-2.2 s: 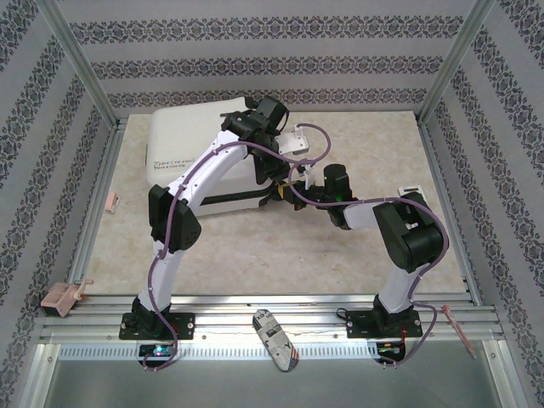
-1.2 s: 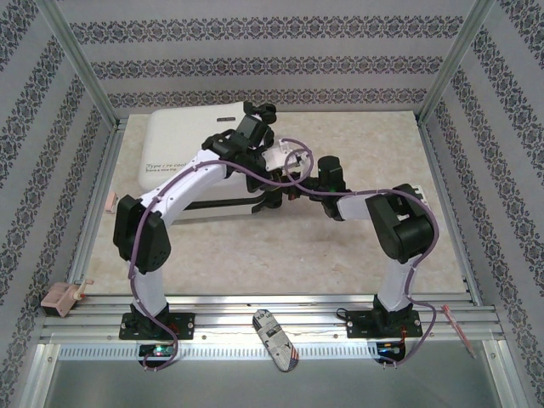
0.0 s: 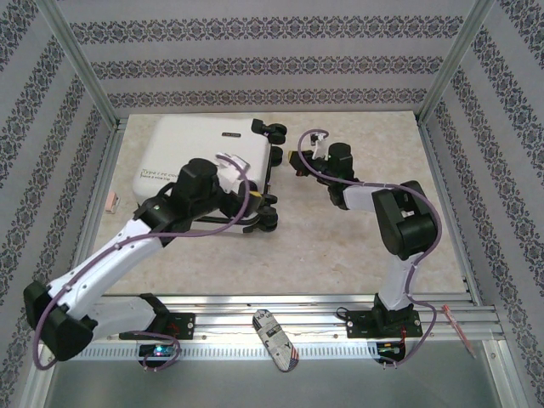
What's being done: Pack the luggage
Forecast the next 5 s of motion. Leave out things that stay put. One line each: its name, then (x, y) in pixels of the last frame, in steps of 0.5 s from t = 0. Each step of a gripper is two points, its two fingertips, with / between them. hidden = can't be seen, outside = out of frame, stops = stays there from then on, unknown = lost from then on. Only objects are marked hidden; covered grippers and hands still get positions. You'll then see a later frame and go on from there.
white wheeled suitcase: (207, 172) (207, 172) (207, 172) (211, 168) (222, 160) (230, 154) (231, 153) (231, 153) (231, 153) (233, 149) (235, 143)
robot's left gripper: (232, 175)/(257, 195) (162, 179)/(194, 175) (155, 194)/(185, 187) (153, 183)/(181, 175) (154, 157)/(181, 150) (167, 138)/(193, 133) (162, 170)/(191, 161) (208, 215)/(237, 207) (216, 208)/(245, 201) (210, 199)/(233, 197) (214, 188)/(234, 188)
robot's right gripper: (290, 152)/(291, 152) (277, 117)/(291, 113) (267, 129)/(277, 127) (275, 127)/(278, 126) (288, 149)/(291, 148) (286, 190)/(289, 189) (265, 194)/(271, 190) (261, 196)/(268, 192) (272, 199)/(279, 195) (272, 199)/(280, 195) (263, 206)/(271, 202)

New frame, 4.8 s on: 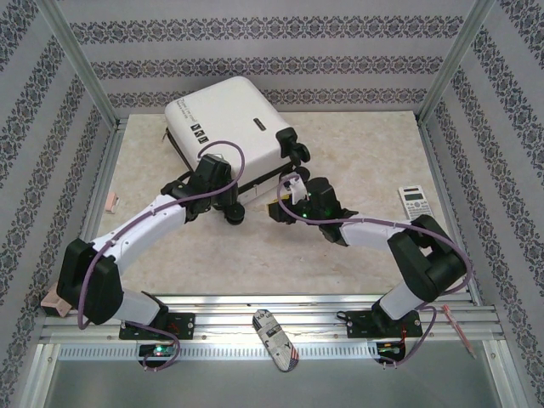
robot's left gripper: (210, 189)/(231, 189) (215, 188)/(234, 188) (215, 189)/(234, 188) (214, 187)/(228, 185) (205, 188)/(230, 185) (216, 193)/(241, 190) (223, 189)/(246, 185) (223, 183)/(237, 180) (214, 189)/(227, 187) stops
robot's right gripper: (267, 206)/(274, 202) (256, 194)/(266, 191) (257, 186)/(257, 186) (276, 175)/(276, 175) (279, 174)/(280, 174) (280, 173)/(280, 173) (280, 174)/(280, 174) (283, 174)/(283, 174) (281, 183)/(281, 183) (284, 180)/(284, 180) (305, 164)/(306, 164)

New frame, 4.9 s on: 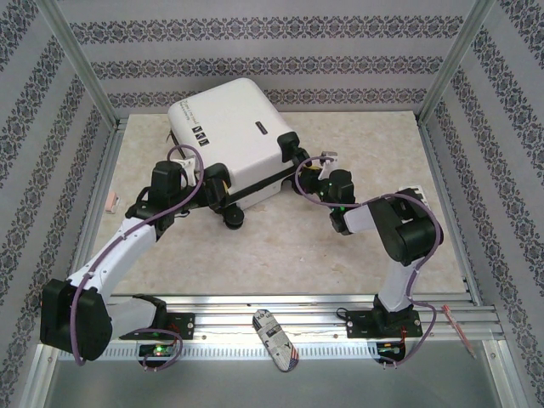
white wheeled suitcase: (236, 147) (230, 148) (223, 144) (223, 144) (223, 144) (223, 144) (222, 143) (218, 142) (213, 144) stops
robot's left gripper: (212, 188)/(223, 186) (198, 185)/(210, 183) (158, 161)/(183, 155) (227, 167)/(255, 166) (266, 162)/(297, 161) (265, 161)/(294, 160) (266, 167)/(287, 169) (259, 180)/(271, 182) (236, 187)/(249, 190) (234, 183)/(262, 189) (231, 178)/(257, 180)
robot's right gripper: (305, 166)/(305, 166) (316, 152)/(317, 153) (295, 161)/(301, 160) (289, 158)/(295, 156) (338, 156)/(345, 159) (338, 164)/(345, 167) (321, 171)/(328, 172) (300, 178)/(307, 177) (289, 185)/(296, 183) (283, 190)/(290, 188) (282, 191)/(289, 188)

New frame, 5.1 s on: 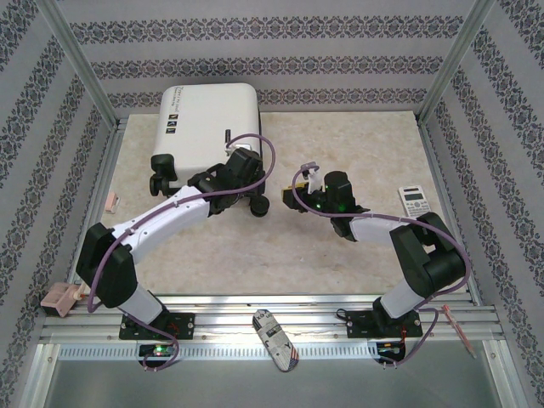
white wheeled suitcase: (209, 146) (209, 146) (207, 151) (208, 152) (207, 152) (207, 152) (208, 152) (208, 152) (209, 154) (223, 161) (238, 166)
robot's left gripper: (232, 177)/(257, 178) (245, 179)/(257, 180) (235, 189)/(247, 190) (238, 190)/(249, 192) (237, 192)/(248, 193) (237, 191)/(248, 192) (237, 191)/(249, 192) (237, 192)/(248, 193) (238, 194)/(250, 196) (245, 207)/(256, 211) (249, 218)/(258, 224)
robot's right gripper: (281, 191)/(288, 189) (269, 196)/(275, 192) (256, 203)/(261, 197) (250, 210)/(255, 204) (250, 202)/(252, 199) (252, 200)/(252, 200) (254, 198)/(255, 198) (257, 198)/(257, 198) (265, 186)/(265, 186) (286, 155)/(286, 155) (308, 152)/(308, 152)

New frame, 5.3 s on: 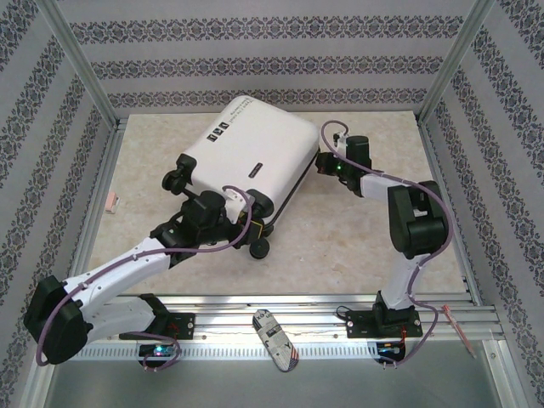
white wheeled suitcase: (246, 169) (248, 161) (243, 148) (240, 144) (240, 144) (240, 144) (240, 143) (241, 141) (237, 141) (231, 141) (231, 140)
robot's left gripper: (252, 221)/(261, 227) (231, 200)/(248, 208) (190, 184)/(210, 183) (158, 169)/(178, 159) (176, 187)/(188, 171) (183, 175)/(192, 158) (183, 167)/(187, 157) (182, 166)/(185, 158) (178, 166)/(182, 159) (149, 156)/(159, 148) (201, 137)/(225, 136)
robot's right gripper: (317, 159)/(317, 159) (319, 167)/(320, 167) (308, 176)/(308, 176) (295, 180)/(295, 180) (295, 180)/(295, 180) (295, 180)/(295, 180) (294, 180)/(294, 180) (303, 177)/(303, 177) (300, 175)/(300, 175) (282, 188)/(282, 188) (286, 184)/(286, 184)

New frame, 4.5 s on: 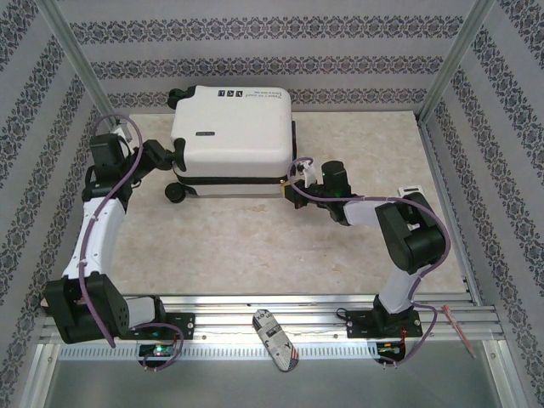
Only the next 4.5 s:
robot's left gripper: (148, 156)/(159, 148) (202, 136)/(227, 135) (260, 123)/(288, 131) (265, 127)/(291, 136) (267, 134)/(289, 143) (255, 154)/(278, 161) (256, 152)/(278, 159) (254, 151)/(278, 159) (253, 150)/(278, 159) (254, 147)/(280, 156)
robot's right gripper: (282, 188)/(282, 188) (286, 184)/(286, 184) (286, 184)/(286, 184) (285, 185)/(285, 185) (282, 188)/(283, 187) (275, 202)/(276, 202) (282, 197)/(283, 197) (288, 189)/(288, 189) (272, 207)/(280, 203) (275, 198)/(275, 198)

